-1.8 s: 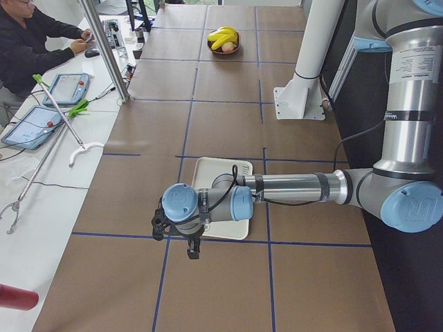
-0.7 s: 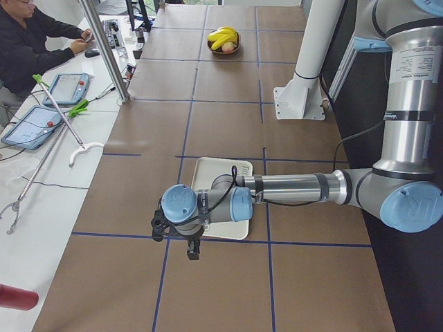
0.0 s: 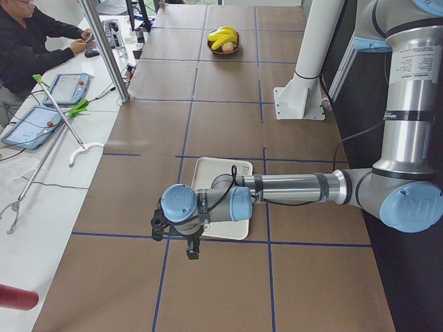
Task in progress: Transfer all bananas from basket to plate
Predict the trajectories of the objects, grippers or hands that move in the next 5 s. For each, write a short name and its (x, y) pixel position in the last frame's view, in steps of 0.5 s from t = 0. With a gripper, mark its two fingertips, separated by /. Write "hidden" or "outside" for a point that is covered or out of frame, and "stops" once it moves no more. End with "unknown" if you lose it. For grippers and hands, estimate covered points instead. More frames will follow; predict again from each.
robot's right gripper: outside outside outside (204, 5)/outside (209, 15)/(206, 7) (219, 28)/(216, 21) (227, 38)/(223, 31) (229, 41)/(224, 35) stops

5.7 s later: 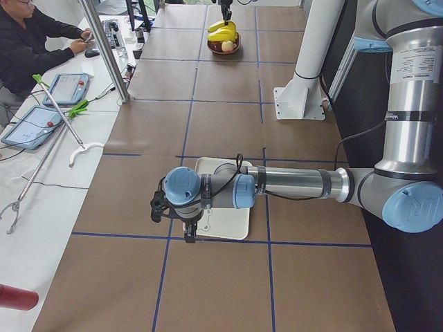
yellow banana: (223, 26) (215, 32) (213, 50) (218, 60) (225, 66) (230, 71) (231, 72) (232, 72) (233, 72) (230, 77) (219, 98)
robot's left gripper: (193, 234)/(196, 208) (183, 201)/(186, 177) (188, 161)/(187, 140) (199, 111)/(193, 93) (212, 81)/(205, 64) (214, 78)/(208, 62) (220, 76)/(214, 61) (223, 76)/(217, 62) (221, 74)/(219, 68) (219, 75)/(217, 69) (207, 94)/(205, 88)
robot's right gripper: (227, 26)/(225, 23) (219, 29)/(219, 28) (214, 49)/(215, 49) (218, 60)/(219, 60) (225, 65)/(225, 66) (231, 68)/(232, 69) (233, 69)/(234, 70) (234, 69)/(234, 70) (234, 68)/(234, 68) (234, 63)/(235, 66) (232, 57)/(232, 60)

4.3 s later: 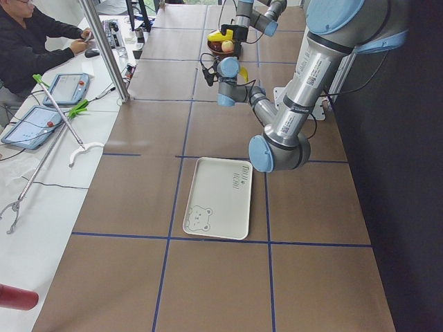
yellow banana: (234, 71) (222, 92) (216, 124) (222, 179) (219, 196) (217, 207) stops
robot's left gripper: (220, 75)/(217, 69) (212, 83)/(210, 77) (201, 129)/(200, 123) (213, 183)/(213, 176) (209, 202)/(208, 196) (205, 206)/(204, 195) (199, 199)/(197, 179) (190, 182)/(187, 161) (188, 178)/(185, 157) stops
robot's right gripper: (234, 65)/(235, 67) (234, 60)/(235, 62) (222, 49)/(223, 51) (217, 44)/(217, 41) (220, 40)/(220, 35) (221, 39)/(220, 34) (223, 36)/(221, 31) (228, 28)/(225, 22) (234, 29)/(231, 23) (233, 32)/(231, 27) (231, 34)/(228, 29)

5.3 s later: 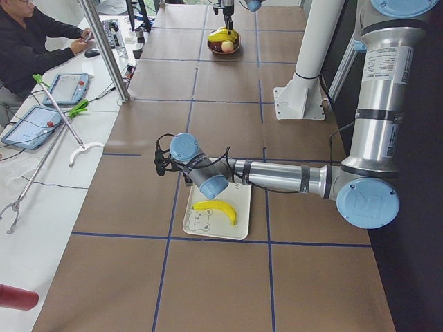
yellow banana: (224, 33) (224, 33) (222, 31) (216, 28) (210, 24) (211, 39) (213, 56) (219, 63) (224, 69) (226, 70) (219, 77)
robot's left gripper: (189, 179)/(186, 158) (189, 180)/(187, 159) (189, 181)/(187, 160) (189, 181)/(187, 160) (188, 177)/(186, 157) (186, 150)/(182, 132) (197, 105)/(190, 89) (210, 78)/(202, 62) (217, 72)/(210, 57) (219, 72)/(215, 62) (217, 74)/(215, 68)
robot's right gripper: (230, 34)/(228, 30) (230, 35)/(228, 31) (228, 34)/(226, 31) (226, 21)/(225, 19) (218, 21)/(218, 20) (214, 40)/(215, 40) (221, 59)/(222, 59) (229, 68)/(229, 68) stops

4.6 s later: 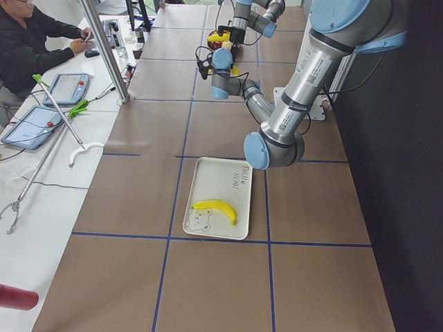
yellow banana: (226, 71) (217, 79) (211, 101) (215, 152) (217, 180) (219, 195) stops
robot's left gripper: (218, 71)/(216, 65) (215, 75)/(212, 69) (202, 105)/(200, 98) (210, 159)/(210, 152) (215, 184)/(214, 177) (214, 194)/(215, 177) (213, 192)/(214, 174) (212, 191)/(212, 172) (211, 190)/(212, 172) stops
robot's right gripper: (230, 69)/(230, 69) (231, 65)/(231, 67) (227, 55)/(227, 56) (219, 43)/(218, 41) (220, 34)/(217, 29) (220, 29)/(216, 23) (223, 21)/(221, 17) (228, 21)/(227, 18) (231, 28)/(229, 25) (231, 31)/(230, 27) (230, 32)/(230, 30)

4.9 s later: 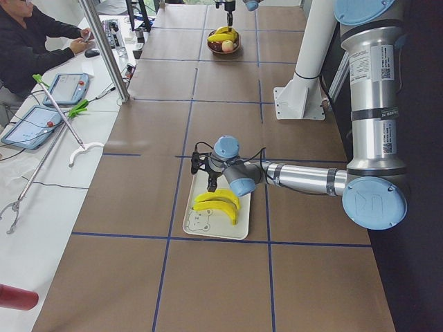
yellow banana: (226, 30) (221, 21) (216, 12) (212, 9) (213, 28) (214, 48) (215, 65) (216, 68) stops
robot's left gripper: (209, 188)/(210, 170) (209, 188)/(210, 169) (209, 187)/(209, 168) (205, 177)/(204, 159) (202, 148)/(198, 130) (198, 107)/(189, 89) (202, 83)/(193, 67) (211, 80)/(201, 65) (211, 80)/(201, 66) (207, 78)/(201, 68) (205, 75)/(202, 70)
robot's right gripper: (231, 32)/(230, 29) (230, 27)/(229, 26) (226, 11)/(225, 10) (216, 5)/(216, 5) (205, 23)/(206, 24) (210, 48)/(211, 48) (221, 67)/(221, 67) (223, 71)/(223, 71) stops

